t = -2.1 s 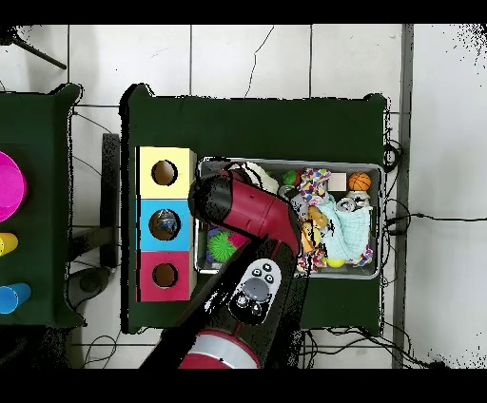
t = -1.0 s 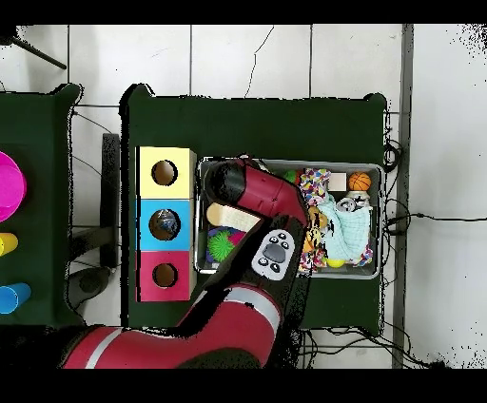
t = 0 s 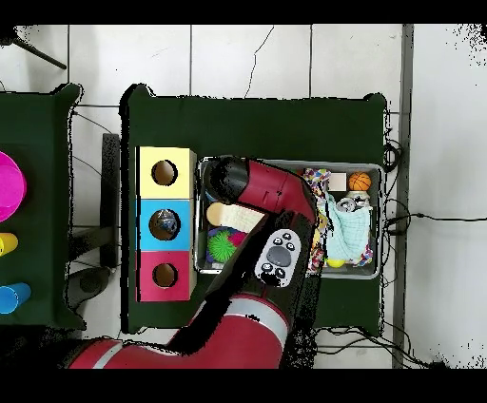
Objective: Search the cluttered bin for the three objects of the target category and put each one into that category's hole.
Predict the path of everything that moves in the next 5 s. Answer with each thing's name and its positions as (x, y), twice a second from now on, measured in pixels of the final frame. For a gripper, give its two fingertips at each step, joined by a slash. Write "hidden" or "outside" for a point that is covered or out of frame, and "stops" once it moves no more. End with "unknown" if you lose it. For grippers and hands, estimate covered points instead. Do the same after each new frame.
cream cloth: (248, 199) (248, 199) (248, 199) (248, 199) (248, 200) (248, 203) (248, 205) (249, 205) (256, 207) (267, 211) (279, 214)
gripper: (258, 178)/(258, 178) (257, 180)/(257, 180) (253, 171)/(263, 182) (250, 175)/(260, 186) (249, 182)/(259, 193) (254, 196)/(254, 196) (256, 195)/(256, 195) (257, 206)/(257, 206) (265, 211)/(265, 211) (285, 214)/(285, 214) (304, 207)/(311, 214)

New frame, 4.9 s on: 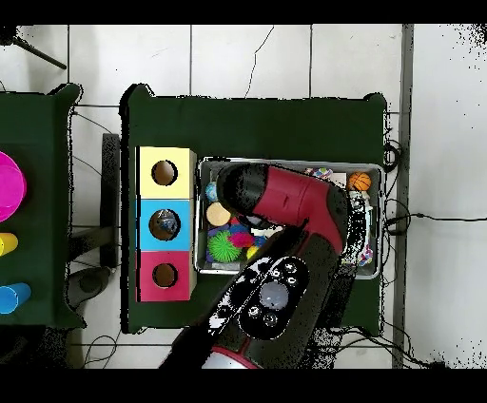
cream cloth: (277, 214) (287, 217) stops
gripper: (300, 211)/(300, 211) (309, 206)/(320, 218) (310, 204)/(321, 216) (306, 188)/(317, 200) (300, 163)/(311, 176) (282, 147)/(294, 159) (274, 141)/(286, 153) (272, 142)/(284, 153) (269, 145)/(280, 156) (262, 142)/(273, 153) (252, 142)/(263, 153)

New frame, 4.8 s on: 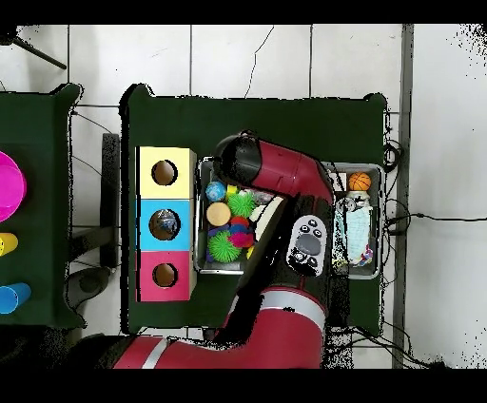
gripper: (255, 140)/(266, 151) (249, 150)/(260, 160) (247, 159)/(258, 169) (247, 162)/(258, 171) (254, 170)/(264, 180) (255, 170)/(265, 180) (253, 173)/(262, 183) (255, 178)/(265, 188) (259, 177)/(266, 184) (269, 178)/(269, 178) (270, 176)/(270, 176)

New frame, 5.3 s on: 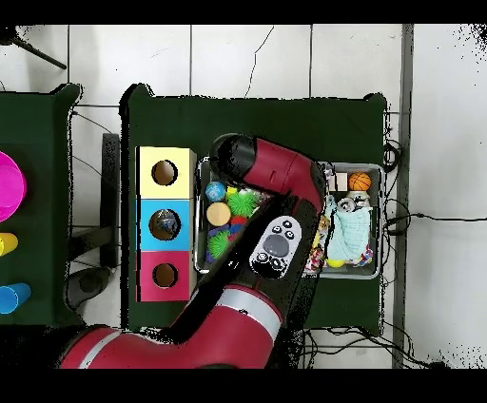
gripper: (269, 163)/(269, 163) (264, 151)/(274, 163) (256, 159)/(266, 171) (259, 175)/(268, 186) (264, 185)/(273, 196) (267, 183)/(275, 194) (267, 182)/(274, 194) (238, 186)/(245, 199) (228, 184)/(235, 196) (225, 183)/(233, 195) (217, 180)/(227, 192)

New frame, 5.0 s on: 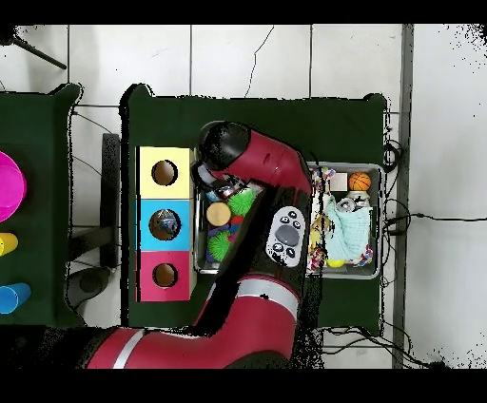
gripper: (215, 182)/(225, 193) (228, 174)/(238, 186) (249, 167)/(259, 178) (257, 160)/(267, 171) (259, 159)/(268, 171) (258, 163)/(267, 174) (256, 173)/(265, 185) (263, 175)/(273, 186) (264, 177)/(273, 189) (257, 175)/(266, 187) (244, 188)/(252, 200)

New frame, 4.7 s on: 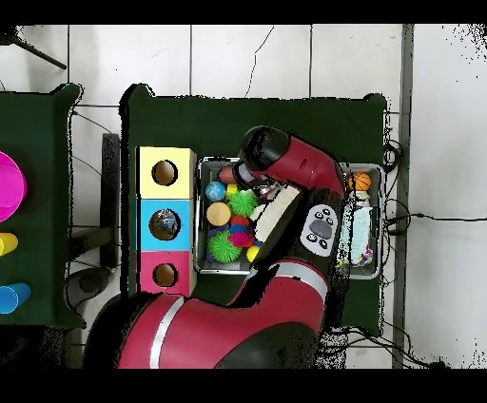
gripper: (253, 179)/(261, 191) (246, 198)/(248, 201) (252, 198)/(252, 198) (247, 189)/(255, 197) (253, 180)/(263, 190) (256, 173)/(266, 184) (258, 172)/(268, 182) (263, 174)/(273, 184) (263, 176)/(273, 186) (263, 173)/(272, 183) (263, 171)/(272, 182)

